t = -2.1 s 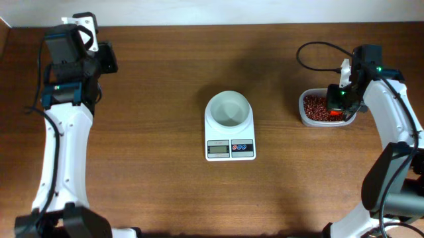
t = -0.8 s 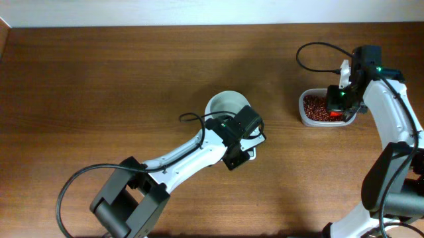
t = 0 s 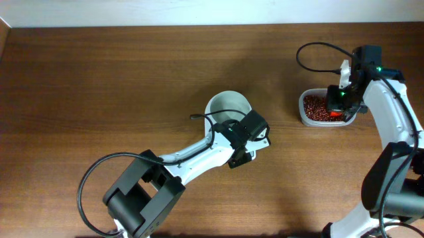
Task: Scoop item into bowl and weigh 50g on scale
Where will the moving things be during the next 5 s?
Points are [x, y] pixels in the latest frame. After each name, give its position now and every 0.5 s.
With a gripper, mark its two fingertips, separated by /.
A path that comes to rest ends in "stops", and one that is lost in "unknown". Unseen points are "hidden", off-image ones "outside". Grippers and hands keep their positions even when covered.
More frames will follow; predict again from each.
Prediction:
robot's left gripper: [236, 149]/[236, 149] [237, 147]/[237, 147] [237, 146]/[237, 146] [231, 137]/[231, 137] [233, 150]/[233, 150] [235, 148]/[235, 148] [235, 143]/[235, 143] [237, 150]/[237, 150] [181, 60]/[181, 60] [179, 81]/[179, 81] [238, 140]/[238, 140]
robot's right gripper: [333, 107]/[333, 107] [333, 107]/[333, 107] [333, 107]/[334, 107] [333, 107]/[334, 107] [333, 106]/[334, 106] [333, 106]/[334, 106] [333, 106]/[334, 106] [333, 106]/[334, 106] [333, 106]/[334, 106] [318, 104]/[349, 108] [318, 104]/[349, 108]

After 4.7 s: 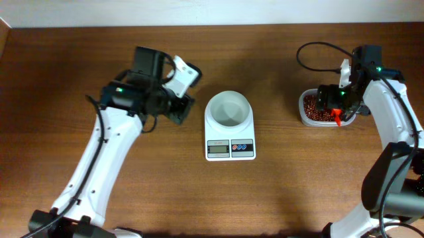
robot's left gripper: [193, 106]/[193, 106] [240, 152]/[240, 152] [236, 151]/[236, 151] [236, 148]/[236, 148] [237, 145]/[237, 145] [245, 139]/[245, 139] [180, 73]/[180, 73] [128, 74]/[128, 74] [191, 130]/[191, 130] [215, 149]/[215, 149] [205, 148]/[215, 150]

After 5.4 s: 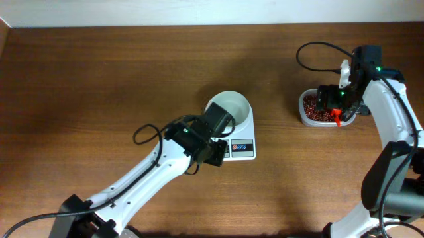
robot's left gripper: [207, 149]/[217, 152] [194, 154]/[223, 164] stops
robot's right gripper: [318, 104]/[349, 108] [318, 104]/[349, 108] [318, 104]/[349, 108] [319, 92]/[350, 96] [337, 107]/[362, 115] [332, 130]/[338, 132] [338, 120]/[338, 120] [337, 115]/[337, 115] [328, 97]/[344, 98] [332, 92]/[366, 95] [337, 93]/[365, 98]

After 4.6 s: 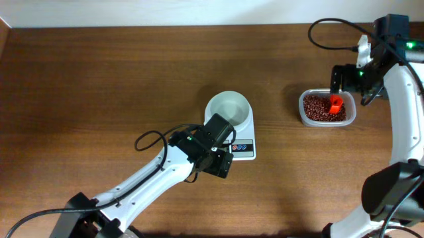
robot's right gripper: [333, 88]/[368, 91] [333, 100]/[359, 104] [328, 103]/[341, 105] [328, 103]/[341, 105] [330, 104]/[338, 105] [335, 103]/[335, 103] [343, 106]/[343, 106] [340, 105]/[340, 105] [338, 109]/[338, 109] [353, 109]/[353, 109] [352, 108]/[352, 108]

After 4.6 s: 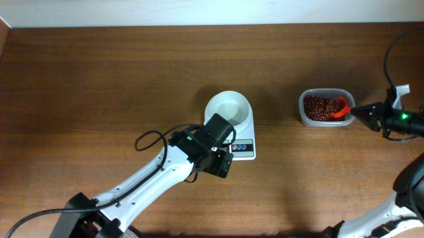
red measuring scoop: [341, 108] [340, 106] [339, 104] [338, 102] [338, 101] [337, 101] [330, 96] [296, 95] [258, 100] [241, 100] [243, 96]
robot's right gripper: [352, 111]/[352, 111] [352, 108]/[352, 108] [352, 108]/[352, 108] [352, 107]/[352, 107] [352, 105]/[352, 105] [351, 105]/[351, 105] [351, 101]/[351, 101] [308, 97]/[308, 97] [265, 104]/[265, 104] [254, 98]/[254, 98] [254, 97]/[255, 97]

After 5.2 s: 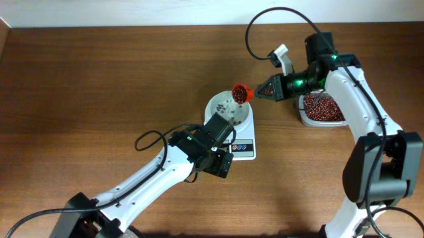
red measuring scoop: [243, 94] [239, 97] [235, 100] [231, 102] [241, 95] [298, 91] [337, 105] [342, 107] [339, 106] [336, 104] [336, 102]
robot's right gripper: [256, 93]/[256, 93] [252, 95]/[252, 95] [243, 98]/[243, 98] [237, 103]/[238, 102] [245, 95]/[245, 95] [308, 85]/[308, 85] [353, 104]/[354, 104] [330, 105]/[330, 105] [345, 106]/[345, 106] stops

